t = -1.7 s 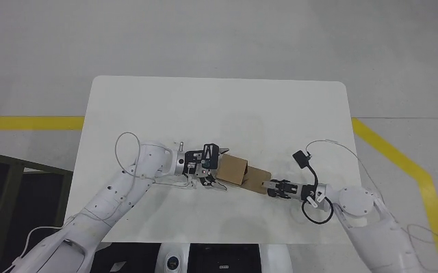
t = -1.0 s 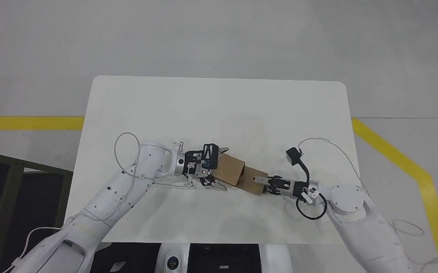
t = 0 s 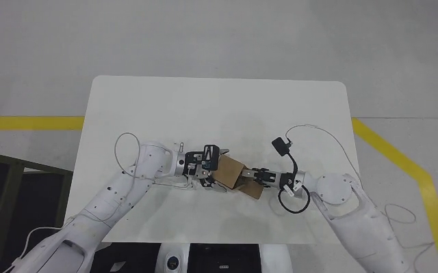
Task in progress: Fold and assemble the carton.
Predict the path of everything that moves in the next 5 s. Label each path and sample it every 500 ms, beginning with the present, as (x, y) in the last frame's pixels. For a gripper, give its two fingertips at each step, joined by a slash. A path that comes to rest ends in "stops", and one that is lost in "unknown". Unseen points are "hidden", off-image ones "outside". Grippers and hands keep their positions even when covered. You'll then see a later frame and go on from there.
brown cardboard carton: (236, 176) (236, 178) (237, 181) (239, 182) (242, 183) (242, 183) (239, 178) (237, 177) stops
right gripper: (242, 173)/(244, 177) (244, 179)/(246, 183) (246, 186)/(249, 189) (256, 189)/(258, 192) (268, 195)/(269, 198) (257, 201)/(258, 205) (251, 189)/(252, 195) (248, 188)/(249, 193) (245, 188)/(246, 192) (240, 187)/(242, 191) (237, 181)/(239, 185)

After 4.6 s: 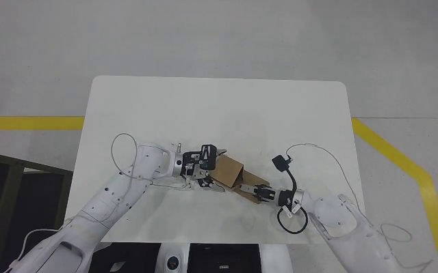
brown cardboard carton: (236, 177) (235, 175) (231, 175) (232, 176) (234, 177) (235, 181) (236, 178) (233, 176) (230, 175) (227, 173) (226, 173)
right gripper: (240, 186)/(242, 190) (236, 179)/(238, 184) (235, 178)/(237, 182) (239, 175)/(241, 179) (243, 175)/(245, 179) (247, 183)/(248, 188) (252, 178)/(252, 187) (244, 176)/(245, 186) (237, 175)/(238, 185) stops

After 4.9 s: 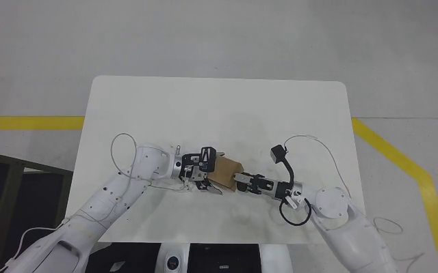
right gripper: (233, 176)/(235, 185) (237, 179)/(237, 187) (240, 179)/(239, 187) (242, 179)/(241, 188) (240, 179)/(239, 187) (238, 179)/(238, 187) (236, 179)/(237, 186) (237, 178)/(237, 186) stops

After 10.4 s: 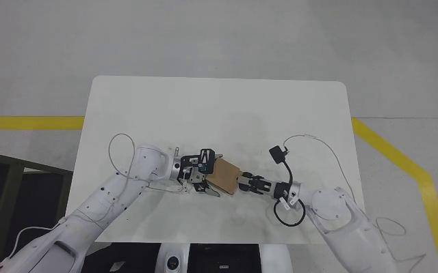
left gripper: (223, 156)/(220, 197) (223, 155)/(220, 196) (223, 155)/(220, 196) (223, 155)/(220, 196) (223, 155)/(221, 196) (224, 155)/(221, 195) (219, 152)/(218, 193) (206, 145)/(208, 186) (191, 133)/(199, 173) (174, 114)/(192, 149) (156, 95)/(184, 125)
right gripper: (237, 179)/(237, 186) (238, 179)/(238, 186) (240, 178)/(239, 186) (240, 179)/(239, 187) (236, 183)/(236, 189) (233, 186)/(233, 192) (234, 186)/(234, 192) (244, 180)/(244, 186) (256, 167)/(256, 172) (273, 141)/(274, 145) (289, 116)/(292, 119)

